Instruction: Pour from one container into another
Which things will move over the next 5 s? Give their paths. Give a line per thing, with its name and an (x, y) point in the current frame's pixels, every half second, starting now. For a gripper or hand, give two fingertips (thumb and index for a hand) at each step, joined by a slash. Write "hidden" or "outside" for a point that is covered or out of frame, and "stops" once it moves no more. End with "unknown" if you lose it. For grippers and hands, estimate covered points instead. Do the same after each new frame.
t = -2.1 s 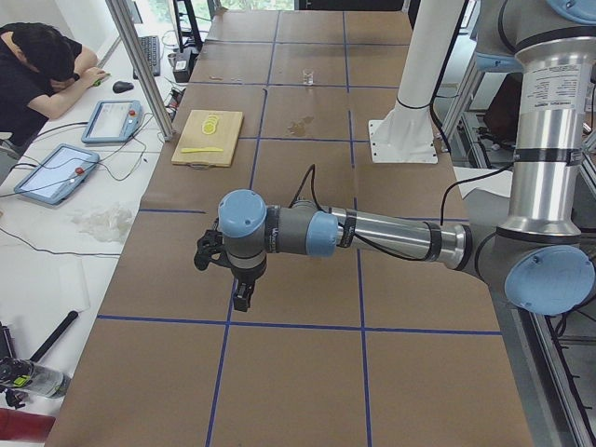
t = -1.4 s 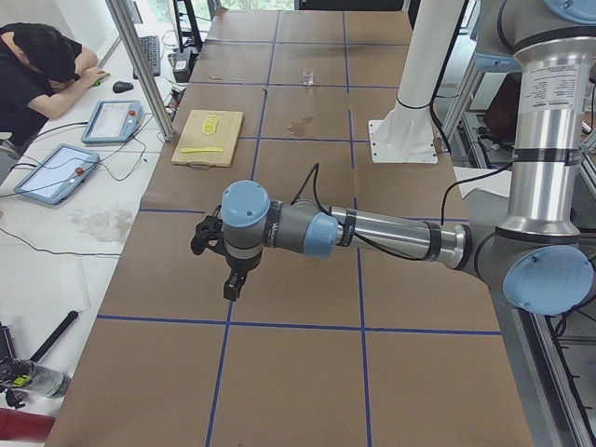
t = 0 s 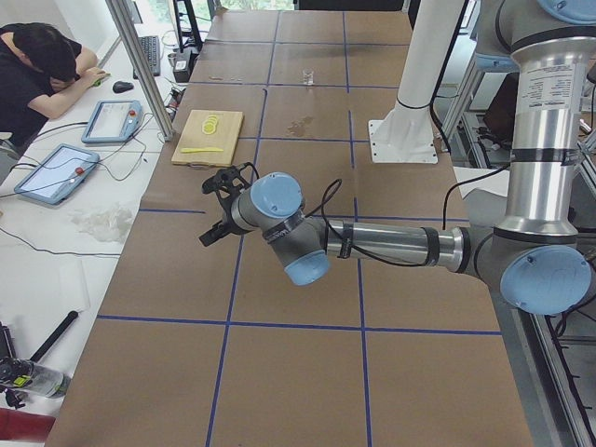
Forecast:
robot's left gripper: (208, 238)/(236, 220) (231, 204)/(252, 183) (257, 194)/(277, 174) (269, 195)/(283, 175) (283, 205)/(291, 184) (289, 207)/(296, 187) (291, 213)/(298, 193) (291, 218)/(298, 199) (292, 221)/(299, 203) (292, 219)/(297, 207) (292, 218)/(296, 208)

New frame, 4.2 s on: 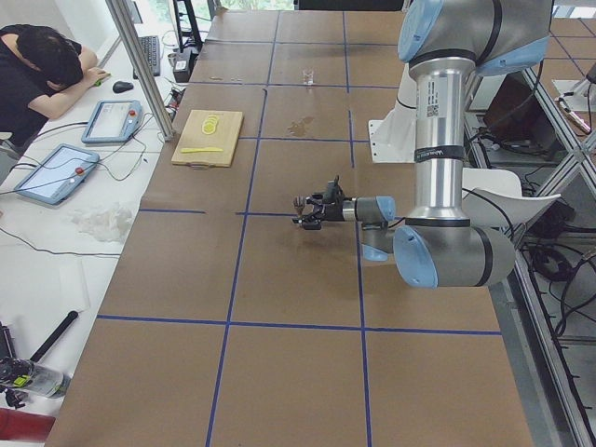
steel jigger: (299, 211) (299, 211) (299, 211) (301, 203) (303, 193) (305, 182) (295, 159) (281, 130) (273, 106) (279, 96) (283, 91)
robot's left gripper: (293, 221)/(299, 203) (292, 218)/(296, 208) (292, 218)/(296, 209) (293, 214)/(294, 210) (296, 202)/(298, 198) (298, 184)/(302, 181) (290, 170)/(295, 168) (276, 143)/(282, 144) (267, 124)/(272, 124) (276, 106)/(281, 105) (279, 103)/(284, 103)

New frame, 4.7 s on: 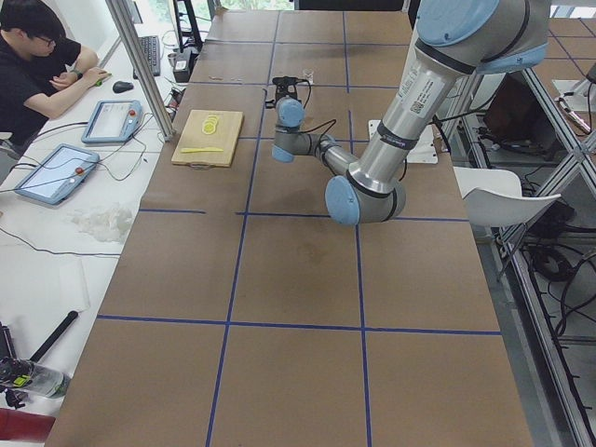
hand on the left: (101, 71)/(111, 75) (98, 70)/(107, 73) (95, 69)/(104, 72) (94, 69)/(102, 72) (94, 70)/(102, 72) (94, 70)/(102, 72) stops
hand on the right: (58, 76)/(50, 82) (67, 75)/(64, 82) (76, 74)/(78, 82) (81, 74)/(85, 82) stops
robot's right gripper: (289, 6)/outside (290, 11)/(292, 6) (296, 33)/(301, 27) (300, 53)/(305, 46) (302, 67)/(307, 58) (302, 71)/(306, 62) (304, 75)/(307, 65) (303, 82)/(306, 71) stops

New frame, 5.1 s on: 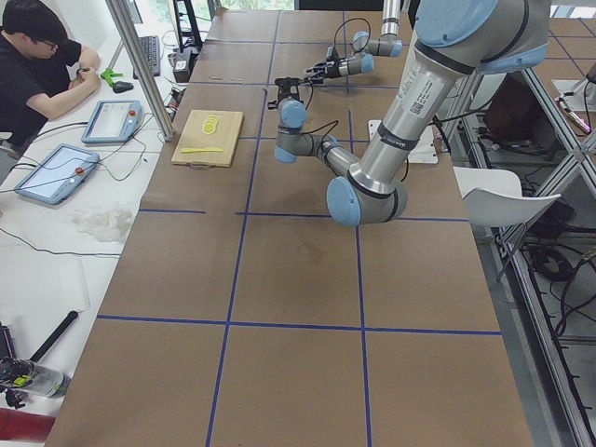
small clear glass cup: (308, 77) (307, 74) (306, 71) (305, 67) (297, 62) (291, 58) (288, 58) (287, 60) (286, 63) stops
robot's right gripper: (302, 82)/(304, 75) (302, 82)/(304, 76) (302, 80)/(303, 73) (298, 73)/(299, 66) (288, 66)/(289, 58) (284, 64)/(284, 56) (282, 63)/(281, 54) (281, 65)/(280, 55) (280, 70)/(279, 59) stops

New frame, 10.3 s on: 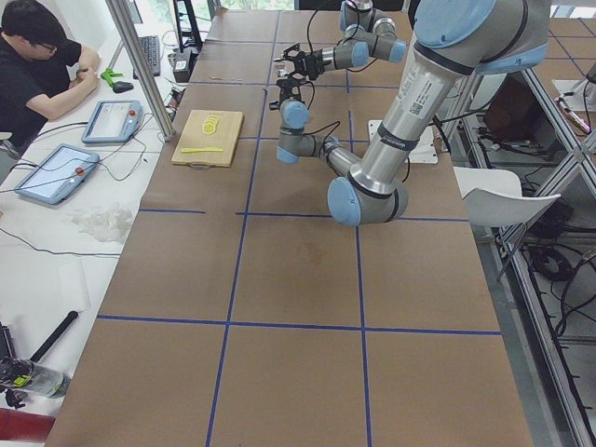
steel jigger: (284, 91) (284, 91) (284, 91) (284, 91) (284, 92) (280, 98) (277, 112) (276, 136) (276, 161) (272, 169) (278, 182)
robot's left gripper: (282, 104)/(287, 104) (282, 104)/(287, 104) (282, 104)/(287, 104) (282, 104)/(287, 103) (280, 103)/(285, 103) (274, 104)/(279, 103) (273, 121)/(279, 120) (281, 149)/(286, 147) (269, 166)/(274, 162) (263, 172)/(268, 168) (273, 182)/(277, 178)

